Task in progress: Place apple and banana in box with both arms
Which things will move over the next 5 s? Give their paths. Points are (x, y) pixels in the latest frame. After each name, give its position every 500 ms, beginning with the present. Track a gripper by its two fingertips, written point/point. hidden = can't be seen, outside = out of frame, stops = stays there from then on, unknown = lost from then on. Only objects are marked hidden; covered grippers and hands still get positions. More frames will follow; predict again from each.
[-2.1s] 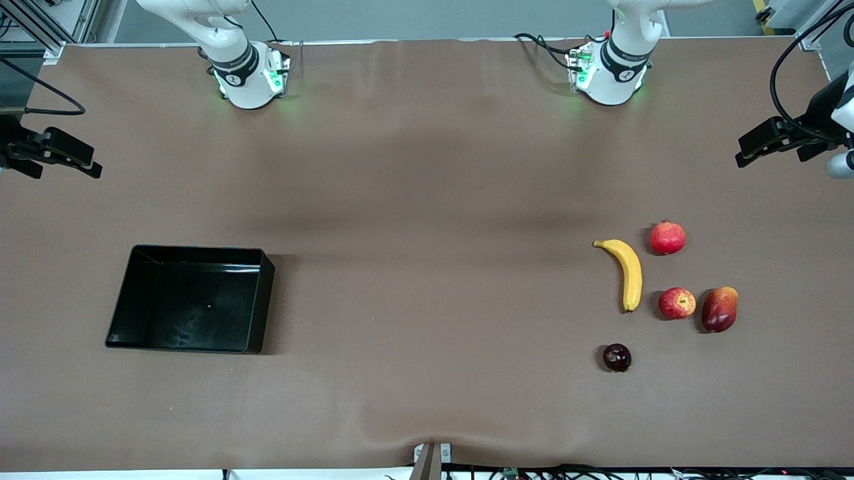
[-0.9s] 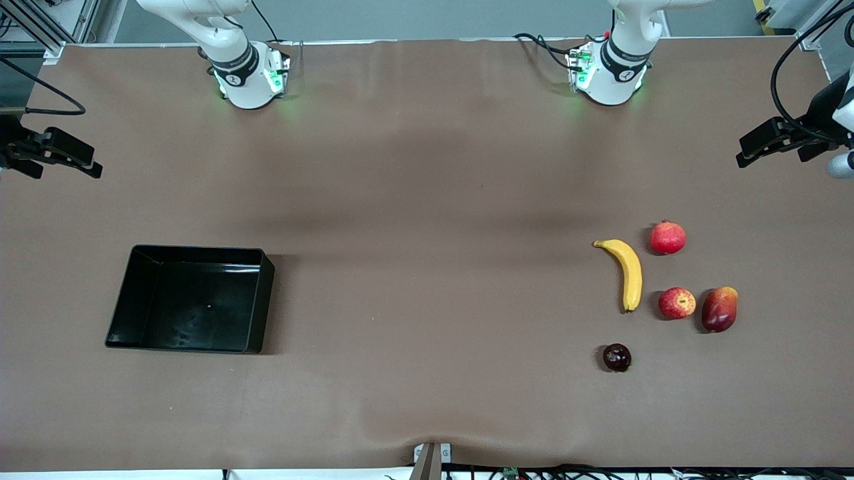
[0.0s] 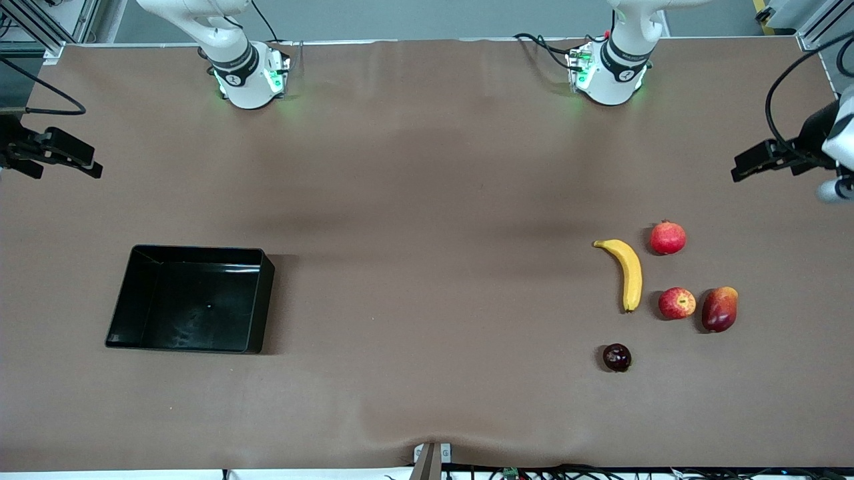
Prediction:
black box: (191, 299) (191, 299) (191, 299) (191, 299) (191, 299) (191, 299) (191, 299) (191, 299) (189, 299) (197, 294) (246, 286)
red-yellow apple: (677, 304) (677, 304) (677, 304) (677, 304) (677, 304) (677, 304) (677, 304) (674, 304) (679, 311) (689, 309) (697, 306)
robot's left gripper: (735, 178)/(789, 172) (723, 224)/(771, 213) (698, 258)/(741, 244) (683, 281)/(720, 267) (682, 299)/(715, 284) (667, 311)/(698, 296) (661, 311)/(691, 297) (660, 310)/(684, 299) (664, 318)/(689, 307) (673, 314)/(701, 303) (686, 313)/(716, 301)
robot's right gripper: (44, 173)/(98, 173) (55, 178)/(109, 177) (98, 217)/(147, 214) (105, 265)/(147, 265) (107, 297)/(146, 295) (104, 298)/(141, 297) (117, 304)/(150, 304) (134, 304)/(142, 304) (134, 308)/(135, 308) (133, 313)/(134, 313) (180, 310)/(181, 309)

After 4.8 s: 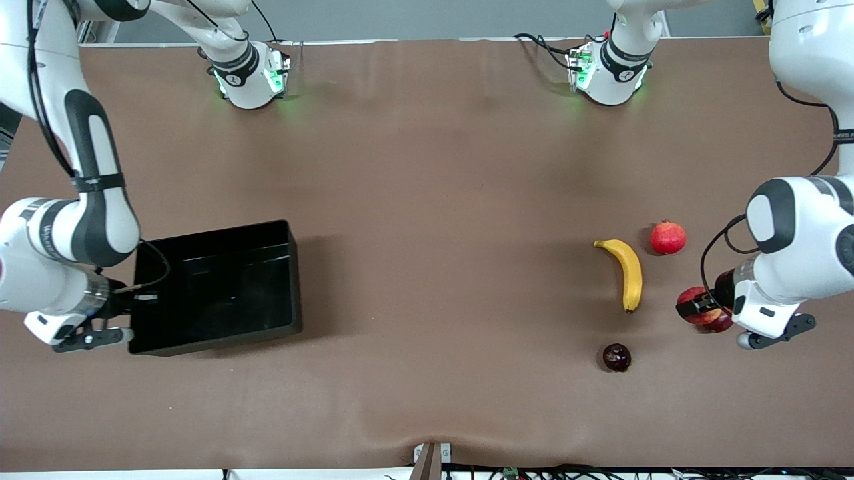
black box: (216, 288) (289, 284) (343, 278) (397, 272) (446, 267) stops
red-yellow apple: (698, 305) (697, 307) (673, 302) (649, 296) (622, 292) (578, 278) (532, 273) hidden hidden hidden hidden
robot's left gripper: (680, 311)/(709, 300) (680, 313)/(710, 302) (674, 307)/(705, 294) (651, 305)/(682, 290) (603, 298)/(632, 281) (560, 286)/(588, 267) (515, 280)/(541, 259) (479, 281)/(503, 260) (468, 277)/(491, 257) stops
robot's right gripper: (154, 309)/(156, 309) (225, 306)/(226, 306) (304, 287)/(306, 287) (356, 278)/(357, 278) (382, 271)/(383, 271) (375, 274)/(389, 275) (355, 277)/(393, 280) (310, 265)/(349, 271) (250, 250)/(292, 257) (166, 243)/(208, 247) (97, 220)/(144, 221)

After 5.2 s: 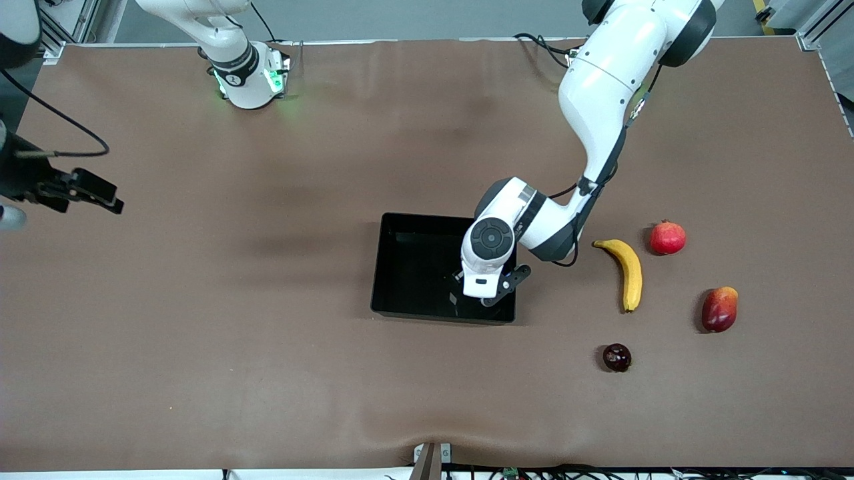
robot's left gripper: (464, 274)/(486, 256) (461, 278)/(489, 257) (473, 285)/(503, 261) (523, 294)/(559, 271) (615, 297)/(656, 278) (644, 293)/(683, 276) (649, 295)/(684, 279) (633, 287)/(667, 275) (625, 280)/(655, 275) (619, 281)/(646, 278) (623, 282)/(638, 280)
robot's right gripper: (67, 206)/(118, 207) (54, 189)/(107, 191) (54, 177)/(107, 179) (56, 172)/(109, 173) (48, 171)/(102, 173) stops

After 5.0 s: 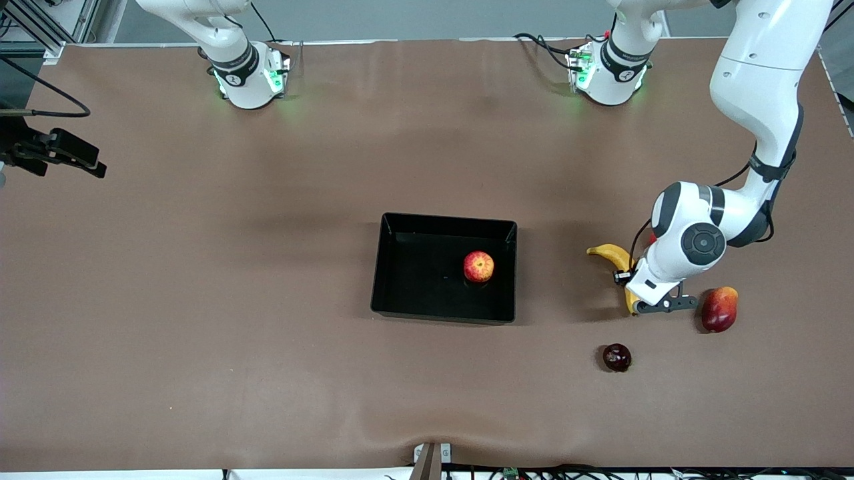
yellow banana: (621, 275) (617, 275) (605, 277) (555, 281) (505, 279) (462, 272) (440, 269) (429, 269) (424, 271) stops
robot's left gripper: (623, 282)/(638, 280) (619, 283)/(636, 282) (605, 287)/(623, 286) (557, 291)/(575, 288) (506, 293)/(523, 289) (459, 276)/(475, 272) (440, 278)/(456, 274) (428, 278)/(444, 274) (424, 276)/(439, 273) (425, 277)/(440, 274) (424, 283)/(449, 277)

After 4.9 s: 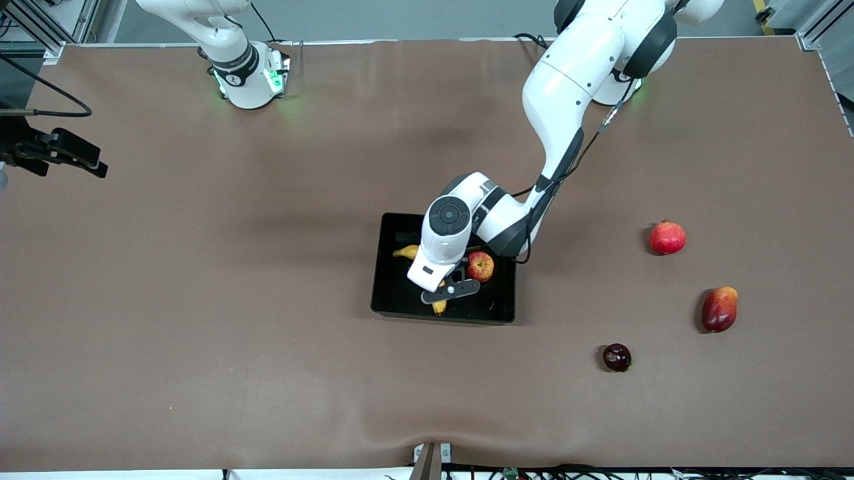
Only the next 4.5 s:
robot's left gripper: (427, 280)/(445, 276) (420, 288)/(455, 280) (471, 302)/(512, 288) (577, 317)/(622, 301) (654, 294)/(704, 282) (684, 250)/(735, 241) (699, 200)/(754, 196) (734, 196)/(790, 192) (754, 178)/(811, 174) (754, 161)/(813, 157)

